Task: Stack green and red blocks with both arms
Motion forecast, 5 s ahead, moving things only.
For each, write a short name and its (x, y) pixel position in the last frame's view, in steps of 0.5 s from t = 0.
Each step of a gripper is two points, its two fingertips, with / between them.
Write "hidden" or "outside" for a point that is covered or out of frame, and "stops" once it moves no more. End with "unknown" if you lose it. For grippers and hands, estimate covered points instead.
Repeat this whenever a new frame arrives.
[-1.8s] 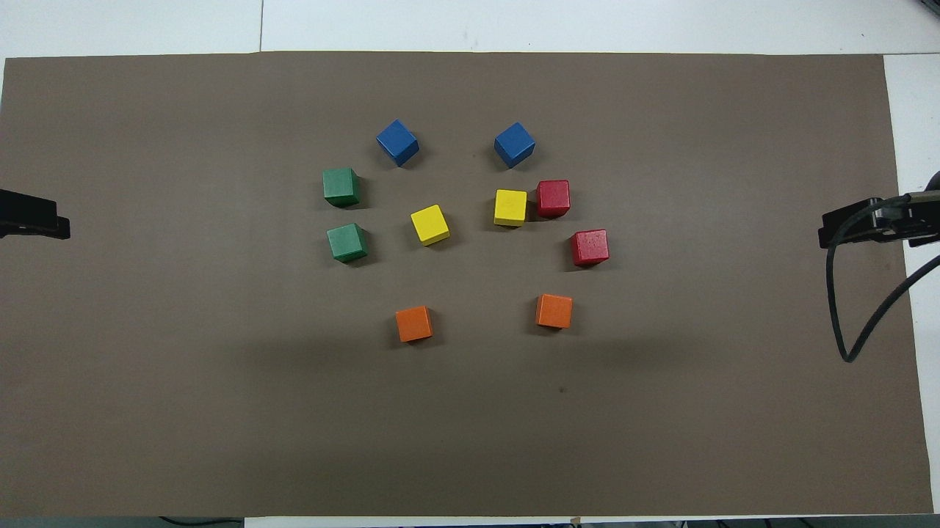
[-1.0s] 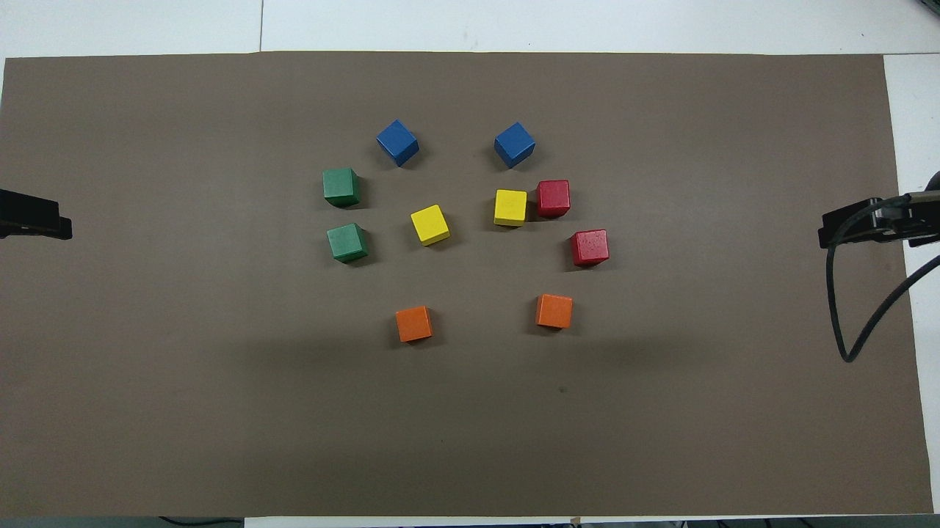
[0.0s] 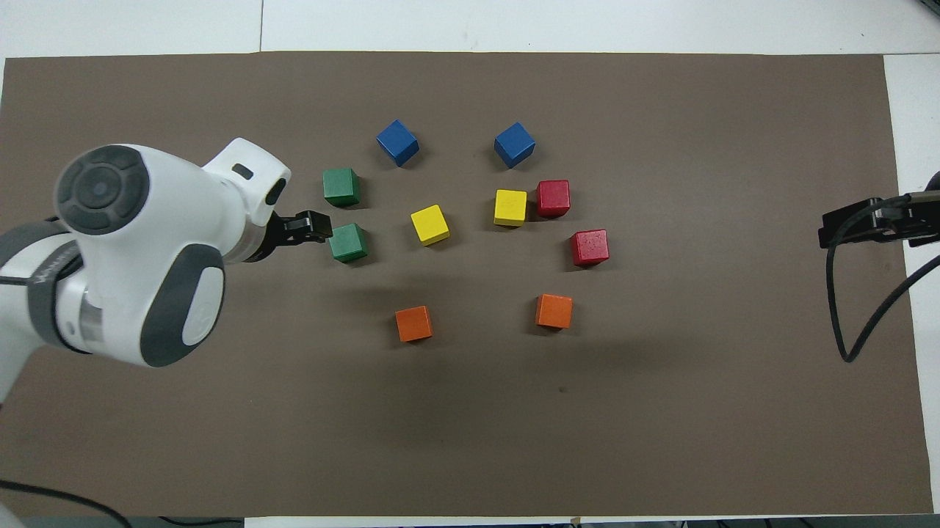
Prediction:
green block: (347, 242) (347, 242) (347, 242) (347, 242) (329, 239) (274, 229) (203, 225) (138, 255) (112, 276) (121, 284) (123, 285)
robot's left gripper: (316, 233)/(256, 246) (353, 238)/(300, 249) (371, 245)/(320, 255) (376, 244)/(327, 256) (366, 246)/(337, 251) (351, 236)/(321, 242) (209, 229)/(175, 236) (126, 267)/(94, 271) (129, 283)/(98, 286) (135, 291)/(104, 294) (141, 291)/(104, 293)
robot's right gripper: (911, 237)/(827, 238) (911, 237)/(827, 238) (911, 237)/(827, 238) (911, 237)/(827, 238) (912, 237)/(828, 238) (911, 242)/(827, 243) (837, 245)/(758, 250) (715, 259)/(649, 265) (655, 268)/(598, 270) (629, 260)/(576, 261) (623, 248)/(571, 247)

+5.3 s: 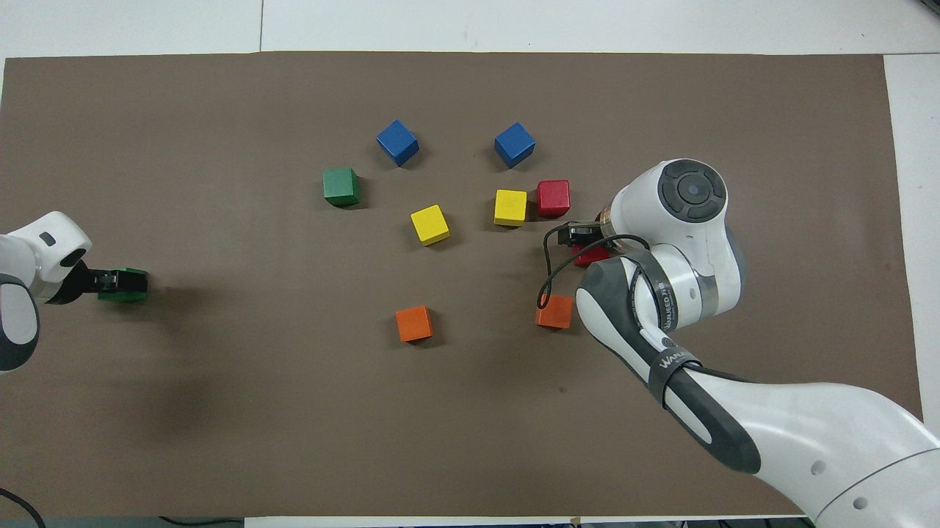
green block: (341, 186) (341, 186) (341, 186) (341, 186) (342, 187) (345, 188) (315, 178) (196, 181) (129, 219) (80, 255) (92, 273)
red block: (590, 248) hidden (796, 208) (793, 225) (773, 233) (755, 236) (749, 235) (749, 235) hidden hidden (749, 235)
robot's left gripper: (139, 285)/(87, 287) (148, 210)/(87, 211) (269, 167)/(211, 170) (340, 163)/(287, 164) (364, 177)/(314, 176) (368, 191)/(330, 191) (333, 183)/(304, 183) (216, 187)/(182, 186) (107, 238)/(75, 232) (97, 264)/(66, 259) (112, 281)/(82, 277)
robot's right gripper: (622, 241)/(572, 240) (613, 241)/(583, 240) (776, 194)/(742, 198) (808, 222)/(776, 223) (781, 227)/(751, 229) (769, 228)/(739, 230) (762, 227)/(732, 229) (793, 219)/(738, 225) (800, 172)/(734, 177) (655, 175)/(595, 170) (629, 155)/(574, 151)

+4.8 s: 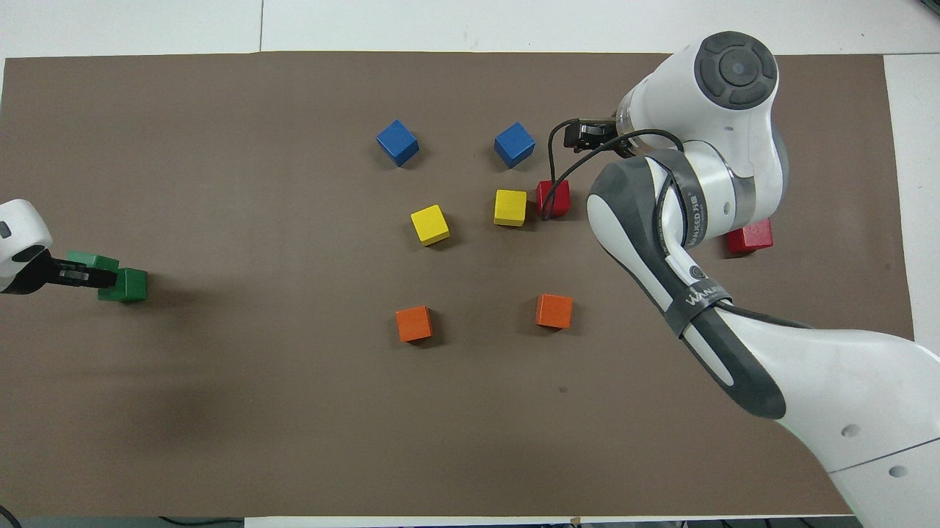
red block: (554, 198) (554, 198) (554, 198) (554, 198) (554, 198) (554, 198) (554, 198) (554, 198) hidden (726, 157) (786, 198)
robot's left gripper: (107, 277)/(77, 272) (109, 287)/(79, 283) (112, 284)/(82, 281) (113, 286)/(82, 283) (121, 288)/(69, 282) (69, 254)/(10, 247) (32, 217)/outside (44, 210)/outside (77, 221)/outside (72, 220)/outside (44, 226)/outside
robot's right gripper: (636, 151)/(580, 146) (612, 159)/(557, 157) (603, 166)/(548, 165) (586, 174)/(534, 174) (581, 169)/(530, 168) (581, 174)/(530, 173) (581, 181)/(530, 181) (580, 188)/(530, 188) (594, 178)/(565, 178) (744, 142)/(710, 144) (799, 189)/(766, 191)

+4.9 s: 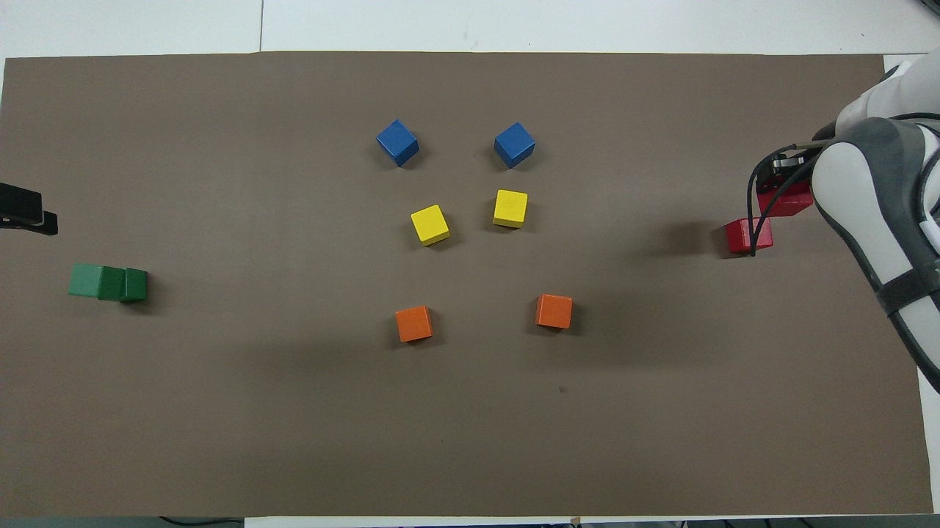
red block: (784, 197) (790, 207) (782, 220) (773, 224) (765, 227) stops
robot's right gripper: (795, 185)/(762, 187) (799, 196)/(767, 197) (795, 209)/(763, 210) (788, 209)/(757, 210) (778, 213)/(747, 214) (776, 216)/(745, 217) (782, 215)/(742, 216) (793, 212)/(738, 214) (848, 199)/(781, 203) (930, 231)/(846, 236) outside/(858, 263)

